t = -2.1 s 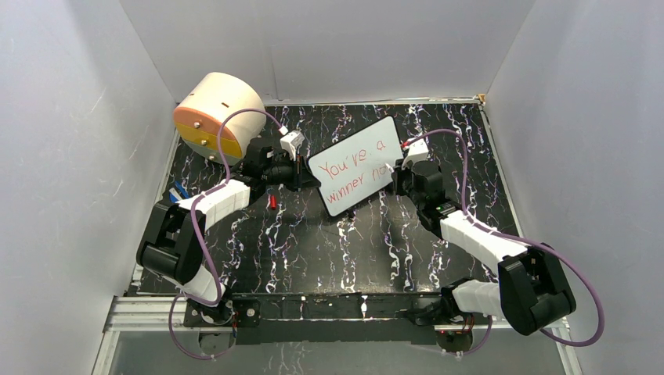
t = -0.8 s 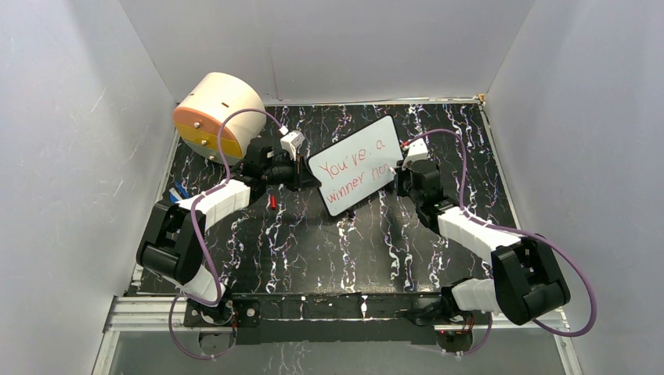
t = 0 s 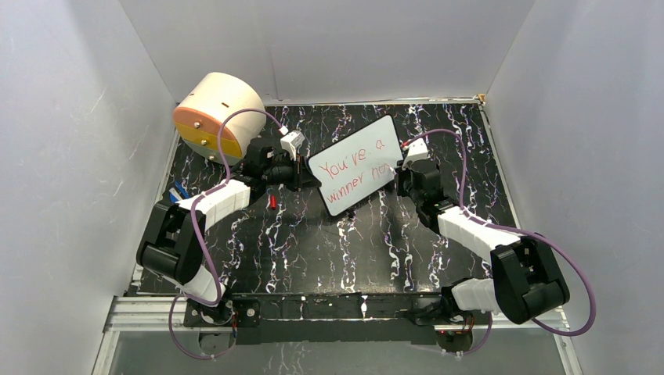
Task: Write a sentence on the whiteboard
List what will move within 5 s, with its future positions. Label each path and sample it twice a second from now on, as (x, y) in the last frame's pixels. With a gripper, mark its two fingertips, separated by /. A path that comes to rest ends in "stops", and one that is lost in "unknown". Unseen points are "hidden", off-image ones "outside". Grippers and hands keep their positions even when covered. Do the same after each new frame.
white marker pen: (405, 178) (405, 177) (405, 175) (406, 174) (407, 174) (409, 171) (412, 170) (415, 170) (413, 171) (414, 172) (418, 176)
robot's left gripper: (319, 183)/(320, 183) (319, 183)/(320, 183) (319, 183)/(320, 183) (319, 183)/(320, 183) (319, 183)/(320, 183) (319, 183)/(320, 183) (318, 183)/(319, 183) (318, 183)/(319, 183) (318, 182)/(319, 183) (318, 182)/(319, 182) (301, 164)/(315, 167)
robot's right gripper: (396, 176)/(399, 175) (395, 167)/(398, 166) (395, 168)/(398, 167) (398, 173)/(401, 173) (398, 173)/(401, 173) (399, 168)/(402, 167) (399, 162)/(402, 161) (405, 168)/(408, 168) (403, 171)/(405, 171) (404, 170)/(407, 169) (410, 170)/(413, 169)

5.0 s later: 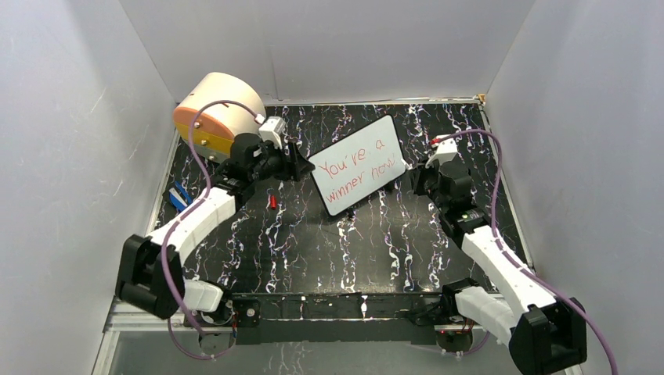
white marker pen: (418, 176) (418, 182) (419, 186) (419, 186) (419, 186) (419, 187) (416, 187) (407, 189) (392, 195) (378, 202) (371, 208)
red marker cap: (273, 202) (273, 202) (273, 202) (273, 202) (273, 202) (273, 202) (272, 203) (280, 198) (296, 195) (307, 198) hidden
robot's left gripper: (299, 163)/(313, 165) (258, 180)/(278, 175) (261, 204)/(271, 203) (269, 202)/(276, 201) (270, 206)/(276, 205) (270, 204)/(275, 203) (271, 203)/(274, 203) (275, 197)/(277, 197) (293, 200)/(295, 202) (311, 204)/(312, 206) (327, 214)/(327, 217)
robot's right gripper: (410, 170)/(413, 170) (412, 178)/(415, 178) (414, 180)/(417, 180) (413, 181)/(416, 181) (413, 181)/(416, 181) (412, 183)/(415, 183) (411, 184)/(414, 183) (402, 187)/(405, 186) (388, 193)/(390, 191) (376, 201)/(378, 199) (368, 208)/(369, 207)

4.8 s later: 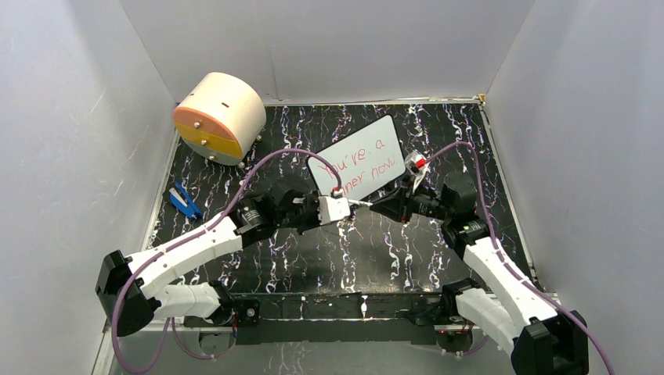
robot's left gripper: (323, 213)/(324, 216) (329, 213)/(329, 216) (330, 213)/(330, 215) (330, 213)/(330, 216) (330, 215)/(330, 218) (330, 214)/(331, 217) (331, 215)/(331, 218) (334, 219)/(335, 222) (338, 218)/(338, 221) (339, 220)/(339, 223) (360, 223)/(360, 225)
robot's right gripper: (370, 205)/(371, 203) (366, 213)/(366, 211) (362, 215)/(363, 214) (363, 214)/(363, 213) (363, 214)/(364, 212) (362, 215)/(363, 213) (362, 215)/(363, 214) (359, 219)/(360, 217) stops

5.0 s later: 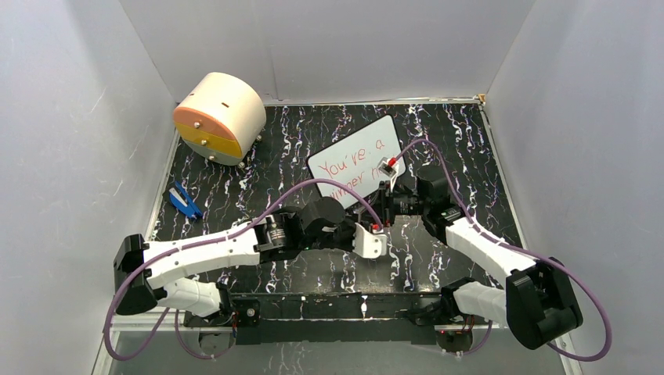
white marker pen: (363, 210) (366, 208) (364, 208) (362, 207) (362, 207) (361, 209) (360, 210) (358, 211) (357, 211) (362, 216) (366, 234)
red marker cap: hidden hidden hidden (337, 202) (339, 204) (340, 207) (341, 209) (341, 210) (340, 210) (344, 212) (349, 229)
robot's left gripper: (362, 224)/(362, 225) (341, 197)/(345, 204) (309, 191)/(323, 193) (321, 193)/(335, 192) (328, 198)/(340, 197) (332, 203)/(344, 203) (334, 206)/(347, 206) (334, 209)/(347, 207) (326, 211)/(345, 211) (281, 184)/(305, 180) (233, 185)/(260, 176)
robot's right gripper: (354, 219)/(354, 217) (356, 210)/(357, 209) (356, 209)/(357, 207) (356, 206)/(356, 204) (356, 205)/(357, 204) (355, 208)/(356, 207) (354, 211)/(355, 210) (352, 212)/(353, 211) (348, 215)/(349, 214) (361, 214)/(363, 213) (366, 241)/(367, 240)

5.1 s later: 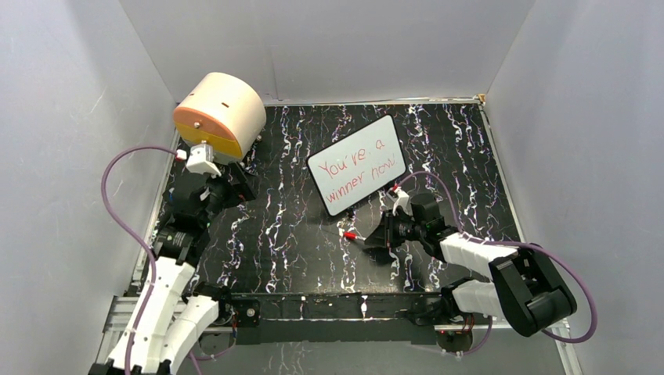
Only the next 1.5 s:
robot's left gripper: (231, 183)/(258, 176) (217, 189)/(247, 186) (195, 198)/(225, 191) (179, 205)/(210, 195)
robot's right gripper: (366, 240)/(367, 240) (371, 236)/(385, 236) (400, 196)/(428, 196) (441, 192)/(475, 195)

